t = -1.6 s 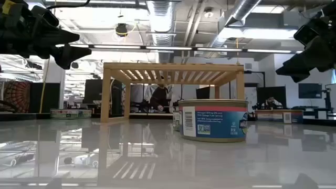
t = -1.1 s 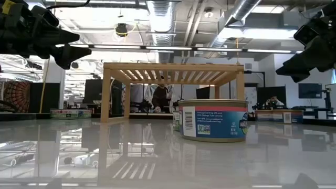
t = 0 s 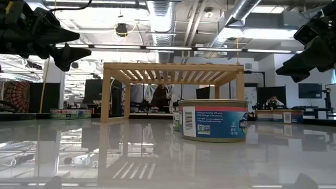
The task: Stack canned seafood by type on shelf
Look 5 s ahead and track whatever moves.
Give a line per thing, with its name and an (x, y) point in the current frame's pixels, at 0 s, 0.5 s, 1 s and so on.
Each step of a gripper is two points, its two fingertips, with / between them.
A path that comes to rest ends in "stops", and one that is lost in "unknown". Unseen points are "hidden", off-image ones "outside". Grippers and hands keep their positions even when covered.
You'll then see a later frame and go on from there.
left gripper: (80, 36)/(92, 52) (91, 31)/(100, 47) (111, 34)/(116, 50) (134, 43)/(135, 57) (141, 43)/(138, 56) (152, 41)/(142, 56) (182, 54)/(164, 68) (184, 78)/(160, 89) (173, 99)/(148, 110) (158, 110)/(134, 116) (142, 102)/(123, 108)
right gripper: (276, 72)/(283, 64) (276, 72)/(283, 64) (276, 72)/(283, 64) (276, 72)/(283, 64) (276, 72)/(283, 64) (276, 72)/(283, 64) (275, 72)/(282, 64) (274, 68)/(280, 59) (266, 61)/(272, 50) (246, 68)/(247, 57) (225, 85)/(226, 76)

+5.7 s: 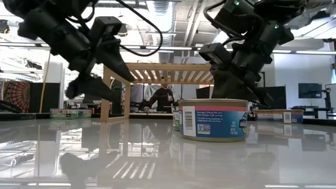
left gripper: (133, 80)/(117, 100) (161, 97)/(142, 119) (177, 99)/(157, 119) (180, 94)/(160, 115) (180, 94)/(160, 116) (182, 93)/(160, 117) (187, 98)/(165, 123) (192, 102)/(169, 128) (194, 101)/(173, 128) (197, 100)/(175, 128) (199, 99)/(177, 127)
right gripper: (211, 113)/(230, 112) (212, 113)/(231, 112) (215, 113)/(232, 112) (217, 113)/(231, 112) (217, 113)/(231, 112) (218, 113)/(232, 112) (219, 113)/(233, 112) (220, 113)/(234, 112) stops

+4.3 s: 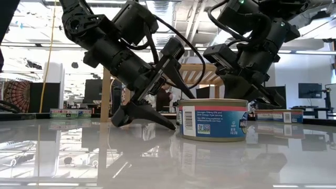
green-label tuna can: (198, 117) (199, 116) (200, 115) (201, 115) (200, 111) (201, 110) (203, 111) (209, 103) (218, 91) (234, 52) (234, 8)
left gripper: (196, 101)/(175, 129) (198, 100)/(176, 128) (201, 99)/(178, 127) (201, 92)/(181, 119) (194, 95)/(177, 126) (192, 97)/(179, 122) (192, 98)/(182, 117) (197, 90)/(189, 110) (204, 75)/(201, 100) (219, 40)/(218, 63) (221, 1)/(220, 18)
right gripper: (222, 113)/(235, 112) (222, 113)/(236, 112) (223, 113)/(236, 112) (225, 114)/(238, 113) (222, 113)/(235, 112) (221, 113)/(236, 112) (223, 113)/(238, 112) (244, 113)/(255, 112) (278, 114)/(284, 111) (288, 116)/(292, 113) (282, 118)/(285, 114)

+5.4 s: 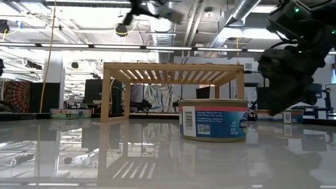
green-label tuna can: (171, 15) (127, 41) (129, 50) (131, 59) (133, 65) (134, 67) (136, 68) (139, 69) stops
left gripper: (164, 3)/(159, 17) (125, 35)/(118, 40) (129, 44)/(121, 50) (132, 52)/(125, 59) (133, 54)/(125, 61) (124, 58)/(118, 62) (116, 65)/(115, 66) (119, 65)/(117, 66) (114, 57)/(113, 58) (111, 50)/(109, 51) (112, 50)/(110, 52)
right gripper: (271, 115)/(274, 112) (262, 112)/(252, 106) (262, 112)/(252, 106) (262, 112)/(252, 106) (263, 112)/(253, 105) (264, 112)/(254, 104) (264, 112)/(254, 104) (264, 112)/(254, 105) (265, 113)/(255, 105) (269, 113)/(258, 105) (282, 113)/(269, 103)

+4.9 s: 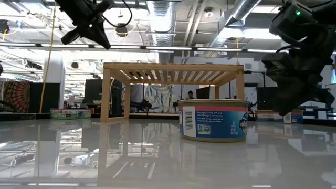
blue and pink salmon can: (213, 120) (213, 120) (213, 120) (213, 120) (213, 120) (213, 120) (212, 120) (212, 120) (213, 120) (214, 120) (221, 121)
left gripper: (110, 47)/(108, 49) (123, 64)/(120, 67) (139, 78)/(135, 81) (156, 81)/(150, 87) (160, 69)/(151, 81) (165, 57)/(152, 75) (178, 63)/(162, 85) (192, 73)/(174, 97) (196, 78)/(177, 101) (192, 85)/(173, 107) (193, 83)/(175, 106)
right gripper: (281, 115)/(268, 104) (284, 105)/(276, 98) (283, 98)/(278, 93) (273, 97)/(272, 94) (254, 97)/(260, 103) (235, 98)/(248, 112) (228, 98)/(243, 114) (225, 98)/(241, 113) (226, 99)/(241, 114) (227, 99)/(242, 114) (229, 101)/(243, 114)

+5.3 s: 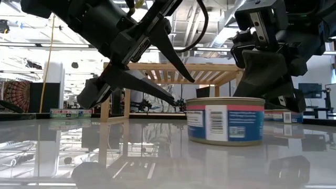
blue and pink salmon can: (225, 121) (227, 115) (229, 109) (231, 105) (231, 105) (230, 105) (230, 106) (228, 107) (230, 104) stops
left gripper: (194, 81)/(176, 105) (199, 72)/(174, 105) (205, 62)/(173, 104) (210, 56)/(173, 106) (213, 63)/(177, 114) (217, 71)/(182, 122) (220, 77)/(186, 128) (221, 75)/(189, 128) (217, 75)/(184, 133) (217, 74)/(183, 130) (218, 73)/(181, 126)
right gripper: (230, 101)/(244, 114) (235, 102)/(247, 114) (240, 102)/(250, 114) (244, 102)/(252, 114) (243, 102)/(252, 114) (243, 102)/(252, 114) (242, 102)/(251, 114) (238, 102)/(248, 113) (243, 102)/(251, 114) stops

